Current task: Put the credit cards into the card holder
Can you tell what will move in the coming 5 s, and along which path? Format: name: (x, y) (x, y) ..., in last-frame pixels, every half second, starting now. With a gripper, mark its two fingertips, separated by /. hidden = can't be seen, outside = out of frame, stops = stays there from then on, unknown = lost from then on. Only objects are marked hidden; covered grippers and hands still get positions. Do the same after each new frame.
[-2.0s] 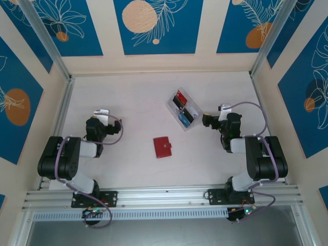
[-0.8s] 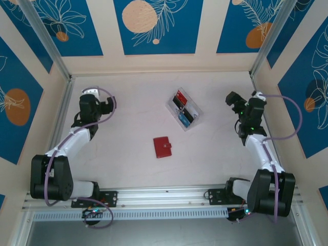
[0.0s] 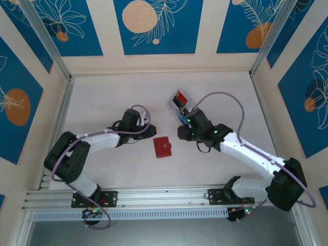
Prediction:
robot's left gripper: (155, 131)/(157, 131) (158, 139)/(158, 139) (158, 139)/(158, 139) (158, 139)/(158, 139) (160, 139)/(160, 139) (161, 140)/(161, 140) (161, 139)/(161, 139) (161, 140)/(161, 140) (154, 145)/(155, 145) (159, 152)/(159, 152) (160, 152)/(160, 152)
robot's right gripper: (181, 131)/(190, 131) (164, 143)/(171, 141) (161, 146)/(168, 144) (166, 144)/(166, 144) (181, 141)/(181, 141) (175, 141)/(178, 140) (172, 142)/(172, 142) (177, 144)/(178, 144) (176, 143)/(177, 143) (175, 143)/(177, 144) (174, 144)/(181, 144)

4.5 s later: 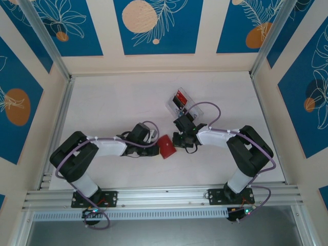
robot's left gripper: (159, 152)/(159, 152) (160, 152)/(160, 152) (160, 151)/(161, 151) (159, 150)/(162, 150) (146, 148)/(153, 147) (148, 143)/(150, 142) (155, 145)/(155, 145) stops
robot's right gripper: (175, 143)/(177, 144) (174, 144)/(181, 144) (173, 143)/(184, 143) (171, 143)/(183, 142) (164, 146)/(172, 146) (161, 149)/(163, 148) (161, 146)/(166, 146) (173, 145)/(173, 144) (176, 143)/(176, 143) (177, 143)/(177, 143) (169, 145)/(169, 145)

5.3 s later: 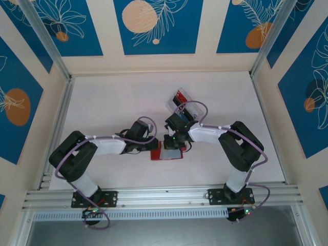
robot's left gripper: (155, 145)/(158, 145) (152, 152)/(159, 153) (153, 154)/(162, 159) (156, 154)/(166, 159) (160, 150)/(169, 155) (157, 155)/(166, 160) (157, 153)/(165, 156) (161, 148)/(168, 151) (156, 152)/(163, 154) (150, 147)/(157, 149) (150, 147)/(156, 148)
robot's right gripper: (166, 147)/(166, 147) (163, 146)/(165, 147) (159, 146)/(165, 147) (158, 145)/(165, 146) (159, 143)/(166, 145) (158, 142)/(166, 145) (159, 141)/(167, 144) (166, 137)/(175, 139) (169, 137)/(177, 139) (167, 142)/(175, 143) (171, 135)/(178, 136)

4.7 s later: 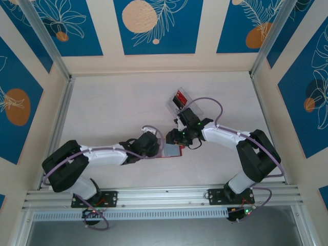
blue credit card: hidden hidden (184, 120) (184, 120) (184, 120) (183, 119) (182, 119) (180, 121) (177, 125) (171, 135) (169, 139)
robot's right gripper: (168, 142)/(175, 143) (174, 126)/(179, 125) (181, 117)/(185, 116) (184, 118)/(188, 117) (183, 119)/(187, 118) (183, 118)/(185, 117) (183, 118)/(184, 118) (183, 113)/(183, 113) (177, 121)/(178, 120) (173, 135)/(174, 135) (171, 137)/(171, 137)

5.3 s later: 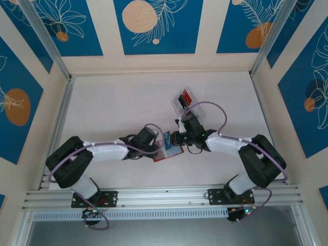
blue credit card: (168, 140) (168, 140) (169, 139) (169, 139) (168, 141) (166, 142) (167, 145) (167, 147) (165, 148) (163, 149) (162, 149)
robot's right gripper: (171, 139)/(171, 139) (171, 139)/(171, 139) (172, 139)/(172, 139) (172, 139)/(173, 139) (170, 139)/(171, 139) (168, 140)/(169, 140) (170, 144)/(170, 144) (170, 147)/(170, 147) (169, 147)/(169, 147) (166, 148)/(166, 148) (166, 148)/(166, 148)

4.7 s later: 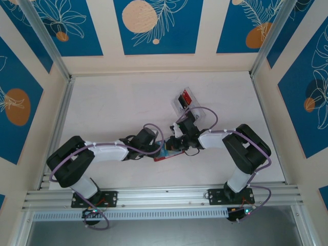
robot's left gripper: (153, 148)/(158, 150) (151, 148)/(156, 149) (150, 147)/(155, 147) (150, 147)/(154, 147) (150, 147)/(154, 146) (150, 146)/(155, 146) (149, 147)/(151, 147) (150, 151)/(151, 151) stops

